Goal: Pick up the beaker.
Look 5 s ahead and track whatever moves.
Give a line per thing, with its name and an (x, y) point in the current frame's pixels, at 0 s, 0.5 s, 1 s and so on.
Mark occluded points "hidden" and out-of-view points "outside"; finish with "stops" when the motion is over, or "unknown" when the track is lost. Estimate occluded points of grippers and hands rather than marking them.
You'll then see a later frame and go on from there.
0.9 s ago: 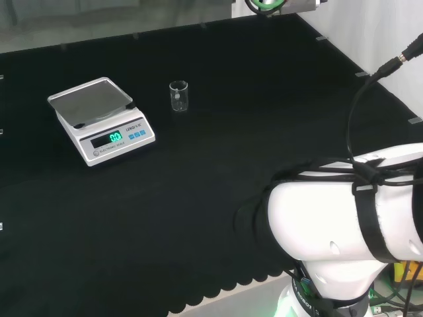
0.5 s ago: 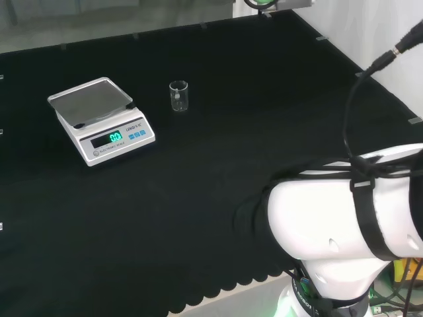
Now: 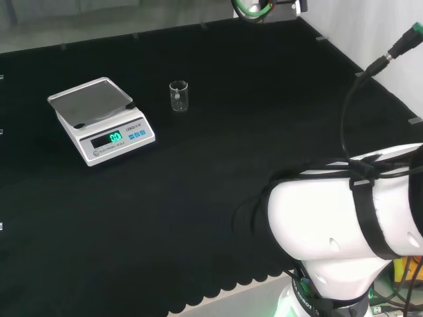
robot's hand: outside outside (185, 8) (184, 18) (175, 37) (169, 59) (165, 74) (168, 80) (173, 86) (180, 98) (179, 104)

